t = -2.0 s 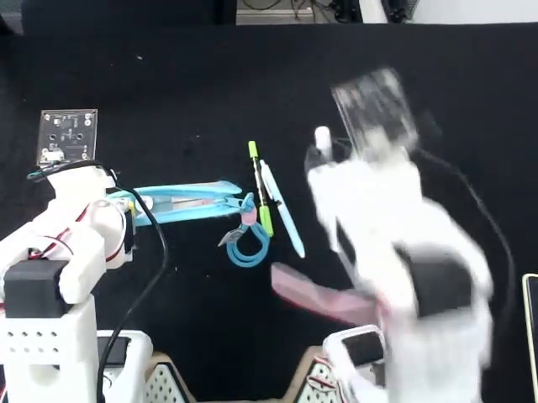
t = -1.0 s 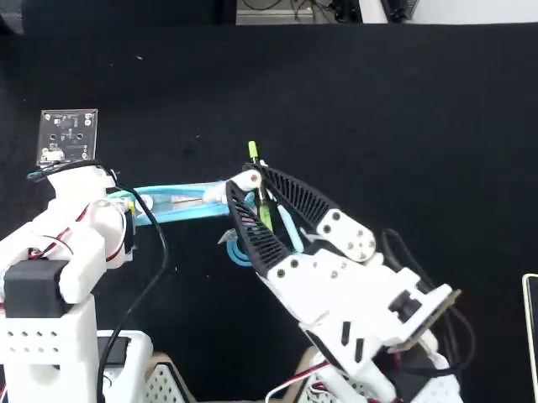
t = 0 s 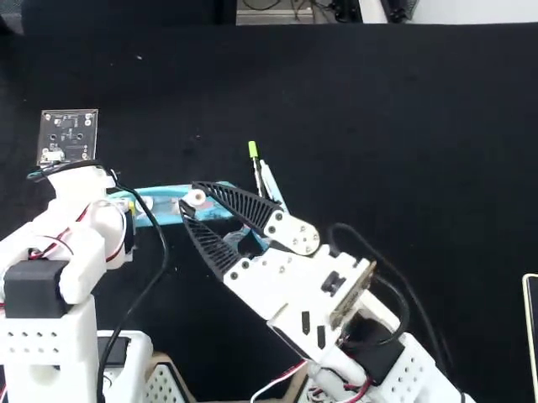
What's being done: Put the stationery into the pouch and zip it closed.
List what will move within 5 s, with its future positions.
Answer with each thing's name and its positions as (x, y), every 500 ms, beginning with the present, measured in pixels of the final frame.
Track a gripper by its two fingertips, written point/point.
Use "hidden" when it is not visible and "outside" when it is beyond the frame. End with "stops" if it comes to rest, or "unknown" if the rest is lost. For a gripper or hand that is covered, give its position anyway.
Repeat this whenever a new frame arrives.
pale pink pen: (192, 201) (182, 202) (171, 203) stops
light blue pen: (282, 208) (282, 208) (282, 208) (282, 208) (282, 208) (321, 220) (348, 227) (340, 211) (333, 198) (309, 188) (285, 178)
right gripper: (180, 201)/(192, 184) (158, 201)/(169, 186) (188, 209)/(218, 173) (252, 203)/(282, 186) (271, 207)/(294, 200) (313, 214)/(325, 209) (339, 216)/(347, 213) (332, 201)/(341, 198) (324, 187)/(334, 182) (296, 179)/(312, 169) (269, 172)/(290, 156)

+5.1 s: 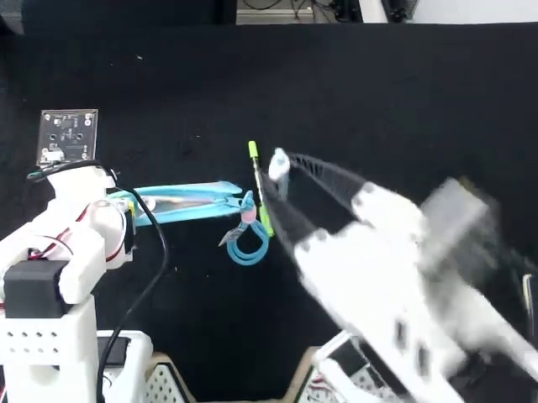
translucent blue zipper pouch: (174, 204) (174, 204) (174, 204) (174, 204) (174, 204) (172, 204) (163, 204) stops
light blue pen: (280, 176) (204, 181) (182, 192) (171, 204) (169, 203) (167, 202) (161, 201) stops
green and black marker: (261, 189) (261, 189) (261, 189) (261, 189) (261, 189) (261, 189) (260, 189) (260, 189) (273, 192) (322, 205) (336, 205)
left gripper: (119, 207)/(128, 207) (119, 207)/(128, 207) (119, 207)/(128, 207) (119, 207)/(128, 207) (119, 207)/(128, 207) (117, 207)/(126, 207) (108, 207)/(117, 206) stops
right gripper: (263, 170)/(286, 154) (187, 178)/(205, 158) (170, 183)/(185, 165) (212, 191)/(250, 144) (280, 185)/(318, 166) (281, 187)/(314, 182) (259, 188)/(287, 185) (253, 189)/(271, 186) (268, 191)/(277, 188) (315, 203)/(323, 198) (326, 197)/(335, 192)

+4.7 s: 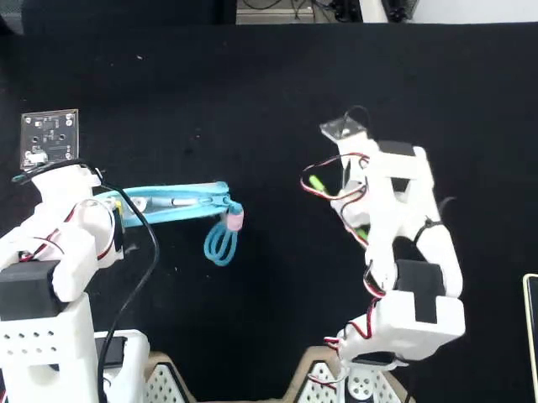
green and black marker: (341, 211) (331, 199) hidden hidden (325, 161) (253, 196) (192, 191) (175, 192) (172, 202) stops
right gripper: (335, 208)/(342, 202) (321, 190)/(330, 185) (316, 178)/(326, 174) (339, 166)/(349, 162) (316, 154)/(334, 143) (249, 189)/(276, 169) (188, 181)/(212, 164) (170, 187)/(184, 171) (173, 194)/(192, 167) (220, 193)/(230, 185) (223, 208)/(243, 196)

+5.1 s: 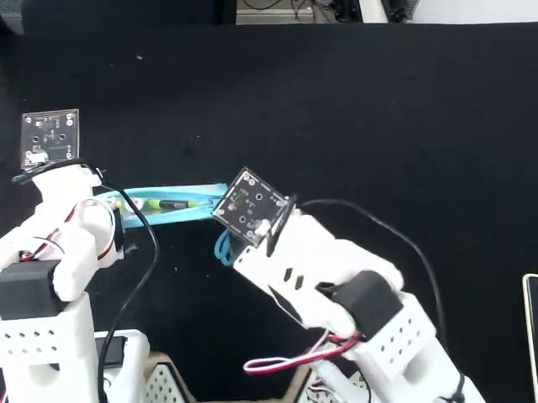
translucent blue zipper pouch: (163, 206) (163, 206) (163, 208) (163, 206) (163, 205) (163, 203) (166, 197) (169, 188) (171, 181) (173, 182) (182, 173)
green and black marker: (172, 204) (172, 204) (172, 206) (172, 204) (172, 203) (173, 202) (173, 195) (173, 183) (173, 174) (174, 176) hidden
left gripper: (108, 207)/(117, 206) (108, 207)/(117, 206) (108, 207)/(117, 206) (108, 207)/(117, 206) (108, 207)/(117, 206) (109, 206)/(117, 205) (102, 196)/(120, 196) (83, 169)/(120, 168) (90, 160)/(134, 160) (137, 193)/(179, 206) (140, 177)/(181, 189)
right gripper: (221, 212)/(244, 198) (220, 223)/(242, 207) (224, 223)/(237, 213) (230, 206)/(239, 196) (227, 202)/(235, 190) (228, 197)/(237, 183) (240, 189)/(251, 175) (239, 180)/(251, 167) (236, 169)/(248, 156) (231, 153)/(242, 140) (229, 165)/(239, 152)

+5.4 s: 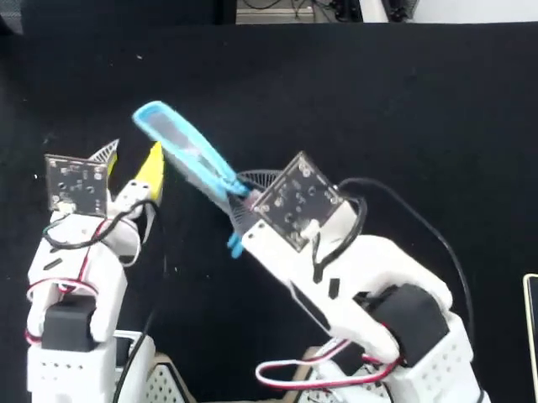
translucent blue zipper pouch: (192, 161) (208, 154) (207, 172) (207, 190) (204, 200) (200, 204) (200, 204) (202, 202) (209, 197) (216, 193) (219, 193)
left gripper: (119, 139)/(159, 142) (144, 128)/(181, 128) (129, 125)/(167, 122) (114, 121)/(153, 115) (98, 151)/(140, 147) (101, 208)/(146, 213) (152, 228)/(199, 250) (182, 222)/(225, 248) (186, 222)/(212, 237) (187, 223)/(199, 231) (189, 224)/(200, 233)
right gripper: (229, 188)/(238, 175) (219, 191)/(229, 179) (213, 193)/(221, 181) (207, 195)/(214, 183) (199, 197)/(206, 185) (193, 199)/(200, 187) (193, 199)/(200, 187) (198, 194)/(205, 182) (208, 186)/(215, 175) (220, 178)/(228, 167) (244, 157)/(253, 147)

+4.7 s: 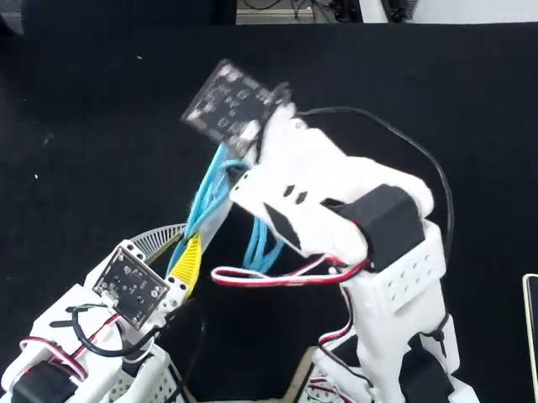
translucent blue zipper pouch: (216, 192) (220, 193) (224, 191) (255, 190) (273, 194) (255, 201) (244, 203) (225, 201) (211, 203) (236, 197) (261, 192)
pale pink pen: hidden hidden hidden hidden (267, 226) (258, 233) (250, 238) hidden hidden hidden (262, 223)
light blue pen: hidden hidden hidden hidden (265, 219) (255, 229) (248, 235) hidden hidden hidden (261, 220)
green and black marker: hidden hidden hidden hidden (270, 212) (252, 223) (245, 228) hidden hidden hidden (260, 212)
glue stick with white cap: hidden hidden hidden hidden (231, 191) (221, 195) (217, 198) hidden hidden hidden (228, 190)
left gripper: (187, 224)/(199, 233) (190, 224)/(201, 233) (191, 224)/(202, 233) (190, 225)/(198, 231) (188, 226)/(200, 233) (188, 226)/(209, 239) (188, 226)/(209, 239) (189, 225)/(209, 238) (190, 216)/(209, 229) (184, 196)/(204, 205) (178, 175)/(199, 182)
right gripper: (229, 170)/(237, 160) (255, 149)/(264, 139) (281, 118)/(290, 111) (300, 101)/(310, 94) (280, 112)/(290, 105) (237, 137)/(247, 129) (234, 139)/(244, 130) (217, 154)/(228, 144) (211, 170)/(227, 156) (238, 193)/(274, 166) (265, 216)/(322, 175)

